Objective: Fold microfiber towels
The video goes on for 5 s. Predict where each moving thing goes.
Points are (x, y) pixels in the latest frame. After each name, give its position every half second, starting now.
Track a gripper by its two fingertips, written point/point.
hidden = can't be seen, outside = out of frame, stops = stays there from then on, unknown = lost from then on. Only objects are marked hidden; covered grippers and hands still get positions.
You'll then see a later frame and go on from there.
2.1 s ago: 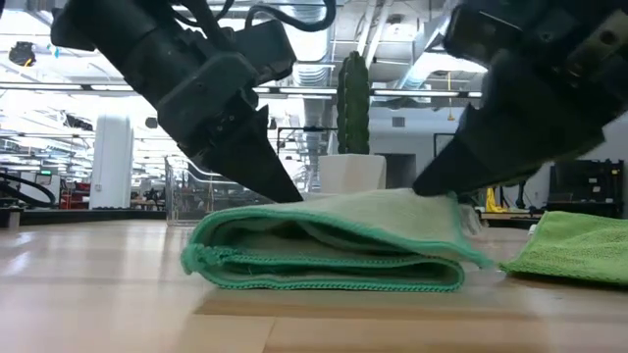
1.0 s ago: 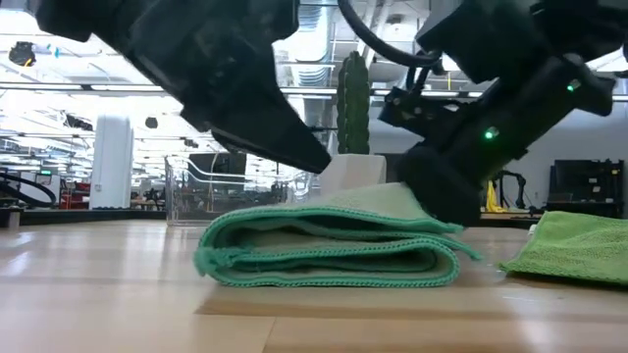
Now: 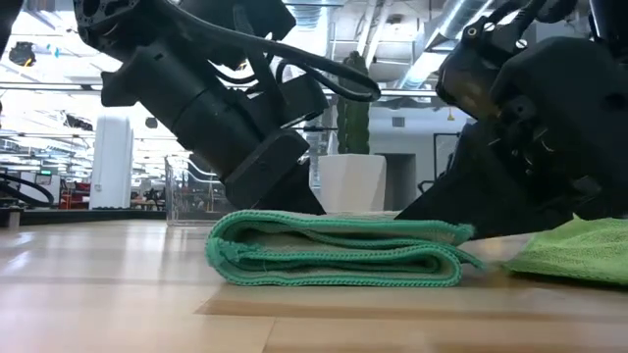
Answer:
pale green towel with teal trim: (339, 248) (341, 247) (341, 249) (346, 250) (358, 249) (355, 248) (356, 248) (357, 246) (351, 235) (240, 167) (226, 113)
robot's left gripper: (317, 257)/(321, 262) (317, 247)/(320, 252) (317, 247)/(320, 252) (317, 247)/(320, 251) (301, 153)/(303, 153) (288, 160)/(289, 159) (241, 213)/(241, 213) (226, 229)/(225, 230) (217, 204)/(216, 205) (168, 101)/(166, 97) (154, 67)/(151, 62)
robot's right gripper: (382, 247)/(385, 247) (366, 136)/(370, 141) (385, 202)/(386, 203) (376, 272)/(375, 270) (373, 191)/(372, 197) (379, 109)/(374, 120) (331, 193)/(322, 195) (340, 243)/(330, 240) (325, 217)/(324, 217) (265, 117)/(265, 118) (250, 64)/(251, 65)

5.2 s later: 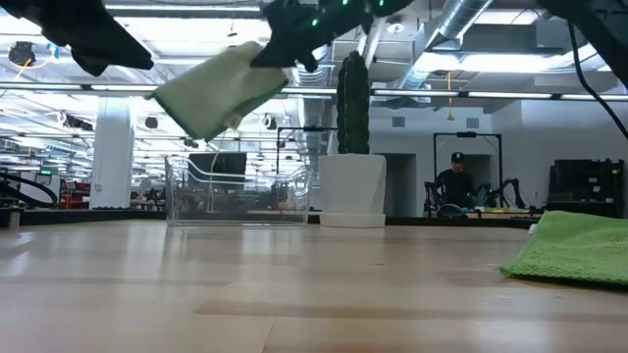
pale green towel with teal trim: (220, 91) (206, 132) (213, 159) (221, 186) (227, 199) (234, 209) (237, 214) stops
robot's left gripper: (152, 65)/(149, 59) (146, 59)/(143, 52) (144, 62)/(141, 57) (144, 62)/(141, 57) (143, 63)/(140, 58) (143, 63)/(140, 58) (150, 55)/(148, 49) (208, 19)/outside (365, 64)/(367, 29) (525, 222)/(563, 220) (537, 268)/(583, 289)
robot's right gripper: (252, 66)/(253, 67) (235, 105)/(236, 106) (245, 137)/(246, 138) (245, 168)/(247, 169) (258, 176)/(263, 178) (259, 168)/(274, 169) (289, 90)/(299, 94) (424, 12)/(433, 23) (560, 109)/(565, 108) (594, 164)/(593, 162) (572, 210)/(573, 202)

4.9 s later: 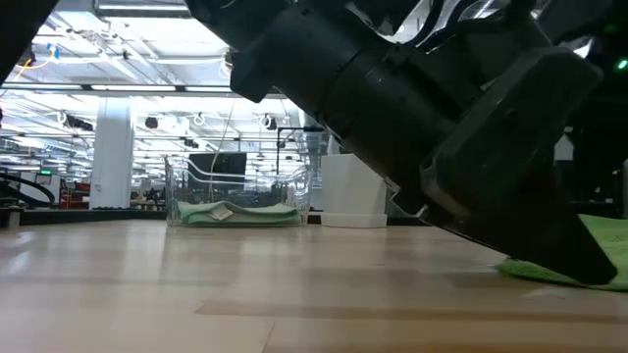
lime green towel: (583, 252) (579, 252) (571, 251) (554, 254) (549, 256) (507, 215) (443, 199) (348, 220) (321, 175) (315, 143) (294, 173)
robot's left gripper: (543, 267)/(590, 287) (514, 280)/(552, 302) (502, 276)/(503, 277) (435, 251)/(435, 251) (425, 254)/(425, 255) (358, 199)/(358, 199) (227, 77)/(227, 77) (211, 110)/(210, 111) (206, 33)/(206, 33) outside outside
robot's right gripper: (579, 201)/(578, 195) (549, 226)/(551, 220) (529, 199)/(529, 199) (549, 208)/(541, 204) (544, 252)/(535, 244) (471, 182)/(471, 182) (438, 95)/(438, 95) (407, 104)/(407, 104) (405, 16)/(405, 16) outside outside

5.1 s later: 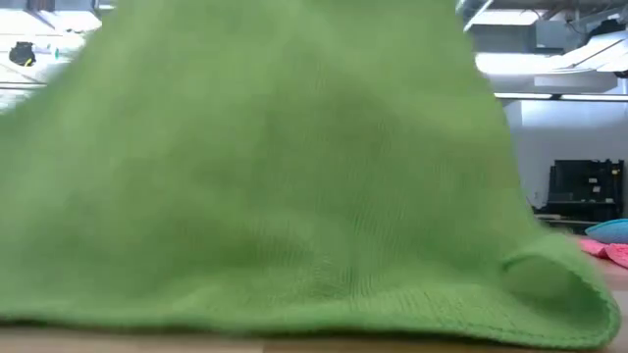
lime green towel: (289, 178) (275, 216) (273, 226) (269, 216) (265, 216) (266, 217) (266, 230) (266, 247) (266, 246) (265, 251) (265, 251)
robot's left gripper: outside (184, 96)/(184, 96) (169, 134)/(169, 134) (127, 136)/(127, 136) (82, 140)/(81, 140) (60, 130)/(59, 130) (34, 132)/(25, 131) (31, 144)/outside (88, 140)/(60, 142) outside (201, 105)/(183, 99)
robot's right gripper: outside (401, 108)/(401, 108) (401, 117)/(401, 117) (438, 113)/(438, 113) (476, 148)/(476, 148) (501, 160)/(501, 160) (522, 164)/(520, 164) (544, 168)/(541, 169) (591, 157)/(543, 166) (542, 139)/(498, 151) outside/(530, 36)

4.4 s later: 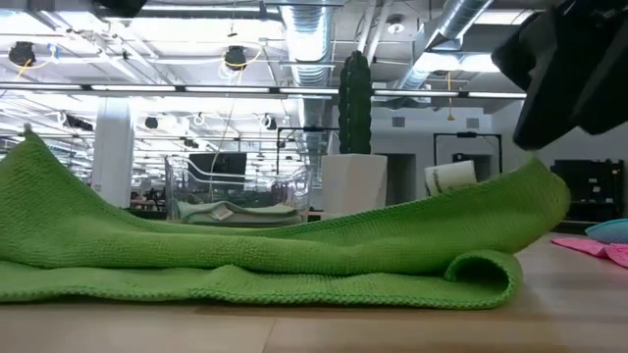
robot's left gripper: (136, 14)/outside (189, 86)/(163, 76) (194, 167)/(193, 166) (181, 189)/(181, 189) (160, 239)/(160, 239) (163, 247)/(163, 247) (161, 253)/(161, 253) (160, 254)/(160, 254) (154, 258)/(154, 258) (143, 222)/(143, 222) (119, 148)/(119, 148)
robot's right gripper: (580, 123)/(517, 143) (546, 44)/(500, 73) outside/(603, 168) (447, 197)/(433, 193) (491, 90)/(456, 101) (471, 208)/(434, 208) (616, 244)/(558, 242) (524, 178)/(495, 177) (477, 215)/(449, 210) (514, 191)/(462, 199) outside/(569, 170)

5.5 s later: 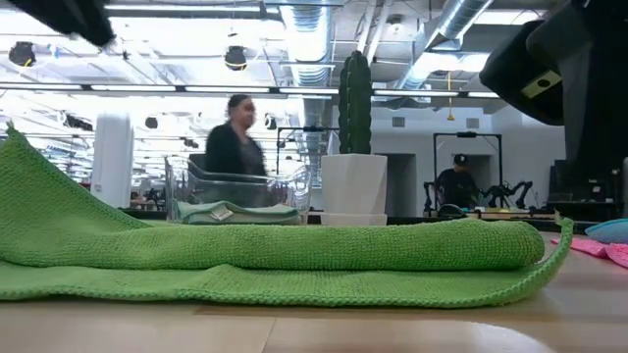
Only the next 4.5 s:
lime green towel: (263, 257) (263, 257) (261, 256) (258, 254) (256, 251) (255, 251) (258, 247) (265, 206) (263, 216) (271, 226)
robot's left gripper: (106, 46)/(78, 38) (62, 166)/outside outside outside outside outside outside (89, 81)/(88, 81) (17, 127)/(16, 127) (79, 129)/(78, 129)
robot's right gripper: outside/(588, 166) outside/(564, 164) outside/(568, 163) (603, 165)/(542, 178) (450, 194)/(420, 196) (474, 258)/(441, 252) (473, 233)/(471, 233) (402, 102)/(401, 101) (451, 117)/(449, 117) (459, 156)/(458, 155)

